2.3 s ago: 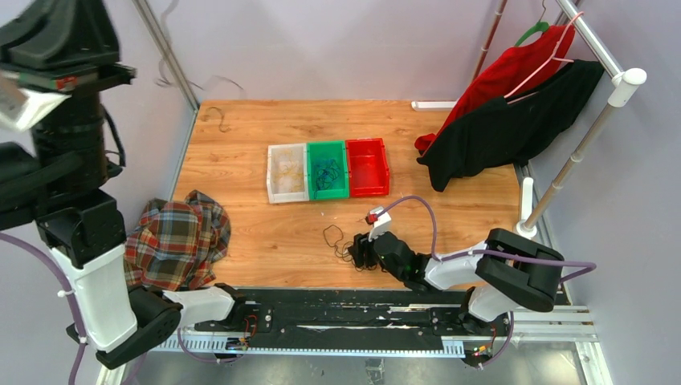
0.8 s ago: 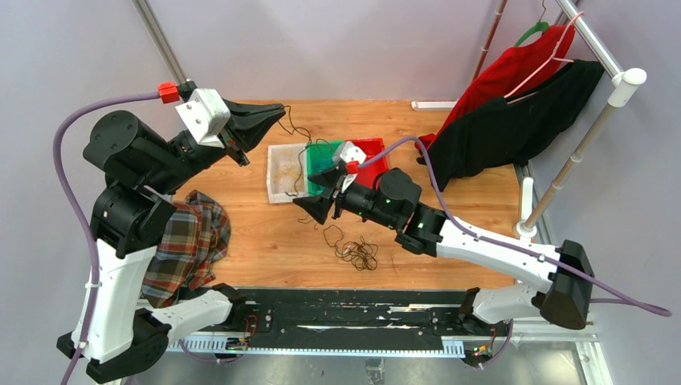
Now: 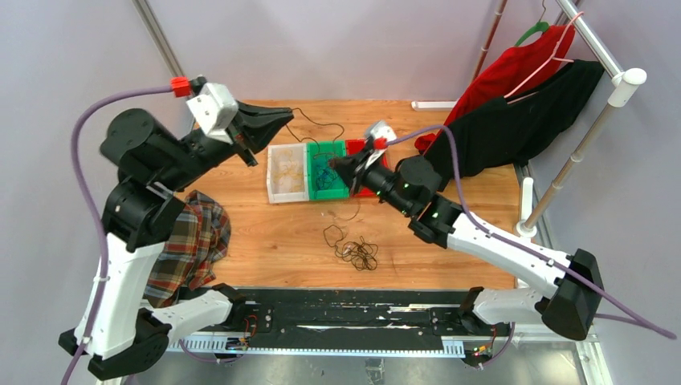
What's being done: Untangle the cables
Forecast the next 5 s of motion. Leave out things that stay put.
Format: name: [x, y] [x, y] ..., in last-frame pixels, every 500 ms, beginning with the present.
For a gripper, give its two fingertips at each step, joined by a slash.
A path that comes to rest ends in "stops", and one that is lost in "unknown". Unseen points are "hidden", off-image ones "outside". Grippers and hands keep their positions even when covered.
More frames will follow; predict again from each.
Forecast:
thin dark cable: [331, 155] [363, 134] [358, 126] [360, 140] [366, 155] [367, 165] [366, 171] stops
robot's left gripper: [296, 110]/[296, 110] [350, 111]/[350, 111] [355, 106]/[355, 106] [361, 113]/[361, 113] [370, 107]/[370, 107] [375, 132]/[375, 132] [368, 157]/[368, 157] [368, 146]/[380, 167] [334, 159]/[344, 187] [325, 210]/[329, 231] [335, 214]/[339, 233]
robot's right gripper: [328, 161]/[328, 161] [362, 126]/[363, 126] [359, 116]/[360, 116] [360, 152]/[377, 149] [386, 177]/[402, 177] [401, 181]/[414, 183] [402, 186]/[415, 188] [397, 188]/[413, 190] [364, 225]/[379, 219] [361, 252]/[370, 248] [372, 254]/[377, 252]

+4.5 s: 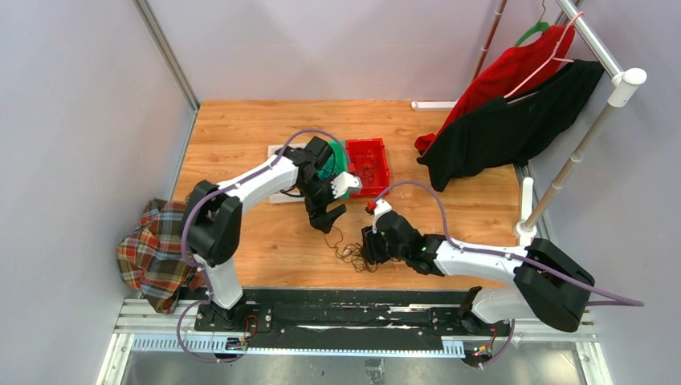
thin dark cable: [350, 251] [358, 251] [363, 252] [363, 252] [366, 251] [352, 212] [345, 220] [342, 222] [342, 220] [338, 224] [335, 227]
thin dark cable: [359, 256] [365, 256] [368, 256] [369, 255] [371, 255] [355, 214] [347, 223] [343, 226] [343, 224] [338, 228] [335, 233]
robot's left gripper: [325, 211]/[329, 232] [335, 214]/[339, 234] [344, 218]/[347, 235] [353, 217]/[354, 232] [350, 229]/[350, 229] [347, 189]/[347, 189] [340, 196]/[340, 196] [340, 198]/[340, 198] [344, 198]/[344, 198] [346, 186]/[346, 186] [340, 171]/[340, 171]
robot's right gripper: [362, 252]/[370, 248] [372, 254]/[377, 252] [376, 255]/[379, 254] [378, 255]/[380, 254] [379, 250]/[381, 250] [376, 231]/[394, 223] [350, 207]/[368, 196] [347, 206]/[364, 194] [338, 201]/[349, 193] [338, 206]/[338, 205] [342, 219]/[348, 216]

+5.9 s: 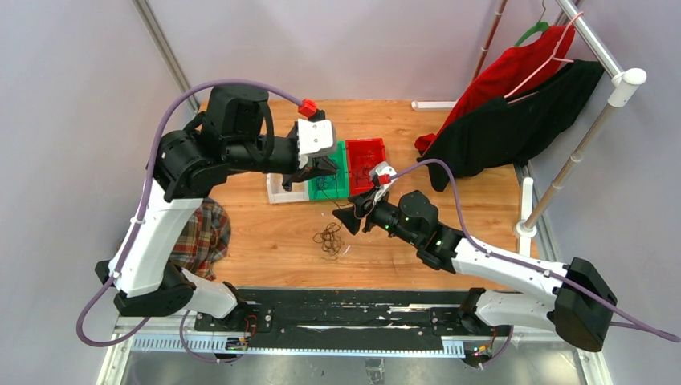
thin dark cable: [330, 232] [331, 224] [330, 205] [310, 152] [281, 136] [252, 121] [310, 126] [368, 132] [377, 130] [380, 128] [379, 143]
thin dark cable: [330, 240] [329, 242] [334, 250] [343, 261] stops
robot's left gripper: [338, 171]/[338, 171] [336, 158]/[336, 159] [313, 123]/[313, 123] [253, 28]/[253, 28] outside outside [288, 53]/[288, 53] [355, 78]/[355, 78] [375, 52]/[375, 52] [386, 42]/[386, 42] [387, 63]/[387, 63]
robot's right gripper: [333, 211]/[346, 199] [320, 210]/[324, 208] [330, 234]/[332, 232] [332, 247]/[336, 245] [335, 252]/[344, 246] [342, 258]/[352, 251] [330, 206]/[345, 197] [344, 168]/[360, 162] [363, 161]/[379, 157] [371, 161]/[386, 158] [376, 167]/[391, 165]

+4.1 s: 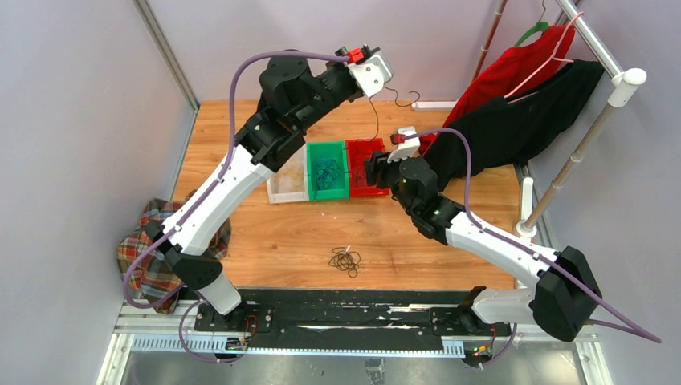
thin dark cable: [379, 130] [380, 128] [379, 149] [378, 158] [374, 172] [373, 176] stops
thin dark cable: [345, 262] [345, 262] [345, 262] [345, 262] [345, 262] [345, 262] [345, 262] [345, 262] [345, 262] [348, 257] [355, 245]
robot's left gripper: [380, 51]/[380, 51] [387, 43]/[387, 43] [385, 68]/[385, 68] [379, 99]/[379, 99] [368, 129]/[368, 129] [371, 148]/[371, 148] [371, 161]/[372, 163] [364, 127]/[371, 154] [338, 209]/[337, 233] [339, 244]/[342, 257] [347, 241]/[347, 241]
robot's right gripper: [365, 161]/[381, 157] [373, 164]/[388, 162] [381, 171]/[396, 169] [399, 194]/[409, 194] [405, 197]/[414, 197] [408, 199]/[416, 199] [411, 201]/[419, 201] [408, 201]/[423, 202] [400, 213]/[413, 213] [402, 220]/[411, 219] [398, 222]/[405, 221]

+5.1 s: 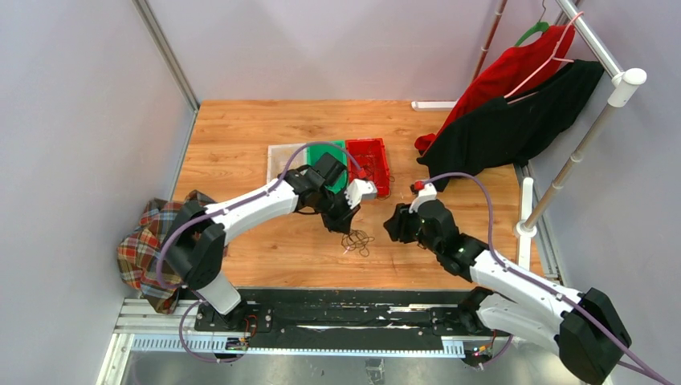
thin dark cable: [358, 241] [356, 237] [352, 240] [343, 246] [344, 241] [344, 238] [356, 229] [362, 231] [348, 250] [341, 249] [344, 244]
robot's left gripper: [349, 232]/[349, 232] [346, 229]/[346, 230] [345, 234]/[345, 234] [336, 236]/[336, 236] [338, 231]/[338, 231] [339, 232]/[339, 232] [340, 234]/[340, 234] [336, 224]/[338, 238] [337, 214]/[342, 240] [335, 228]/[337, 253] [335, 231]/[339, 255]
robot's right gripper: [385, 224]/[396, 221] [357, 236]/[369, 227] [360, 227]/[362, 226] [377, 218]/[381, 216] [349, 235]/[360, 225] [351, 227]/[358, 221] [357, 218]/[358, 218] [371, 218]/[371, 218] [352, 228]/[352, 227] [350, 230]/[350, 229] [351, 218]/[351, 218]

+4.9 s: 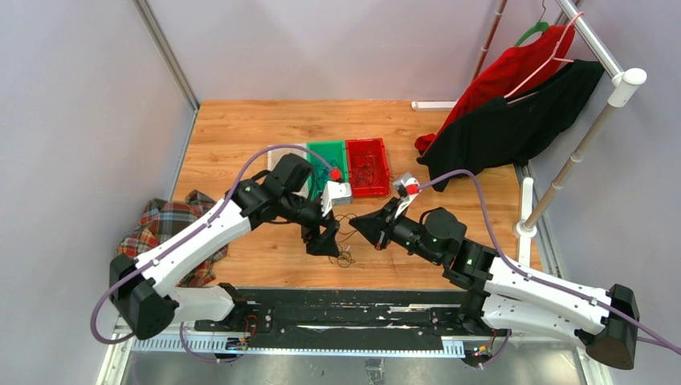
thin dark cable: [344, 245] [345, 242] [345, 238] [354, 227] [358, 218] [352, 213] [354, 185] [357, 149] [369, 116] [386, 99] [383, 87]
robot's left gripper: [337, 230]/[340, 254] [338, 215]/[344, 240] [344, 232]/[344, 234] [350, 207]/[350, 207] [353, 196]/[353, 196] [352, 198]/[352, 198] [350, 162]/[350, 163] [344, 109]/[344, 109] [354, 45]/[354, 45] [389, 37]/[389, 37] [393, 13]/[393, 13]
robot's right gripper: [350, 220]/[351, 220] [348, 214]/[349, 213] [348, 210]/[349, 210] [351, 221]/[363, 207] [340, 225]/[353, 206] [335, 210]/[341, 203] [343, 232]/[344, 231] [363, 252]/[366, 249] [368, 253]/[381, 244] [371, 226]/[389, 213] [365, 235]/[383, 219]

